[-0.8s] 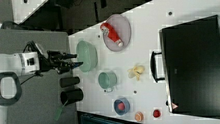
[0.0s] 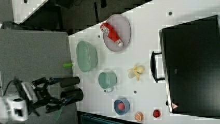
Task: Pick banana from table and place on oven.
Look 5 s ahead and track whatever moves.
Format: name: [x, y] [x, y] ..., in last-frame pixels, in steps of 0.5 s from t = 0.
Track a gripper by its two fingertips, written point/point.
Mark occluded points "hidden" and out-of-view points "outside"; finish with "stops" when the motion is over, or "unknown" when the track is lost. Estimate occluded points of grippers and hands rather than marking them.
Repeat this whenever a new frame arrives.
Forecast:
peeled plush banana: [136, 72] [136, 72] [136, 72] [135, 72] [132, 72] [109, 69] [86, 66] [109, 66] [148, 67] [172, 67] [181, 66]
black two-finger gripper: [64, 79]/[75, 96] [92, 76]/[101, 90] [120, 73]/[127, 85] [131, 72]/[137, 81] [130, 73]/[136, 77] [106, 70]/[114, 75] [82, 67]/[91, 72] [106, 67]/[114, 73] [144, 69]/[151, 75] [162, 69]/[169, 77] [160, 68]/[169, 79]

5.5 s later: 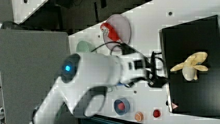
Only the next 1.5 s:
black two-finger gripper: [157, 68]/[169, 81] [116, 67]/[127, 80] [74, 66]/[85, 79] [51, 65]/[62, 78]

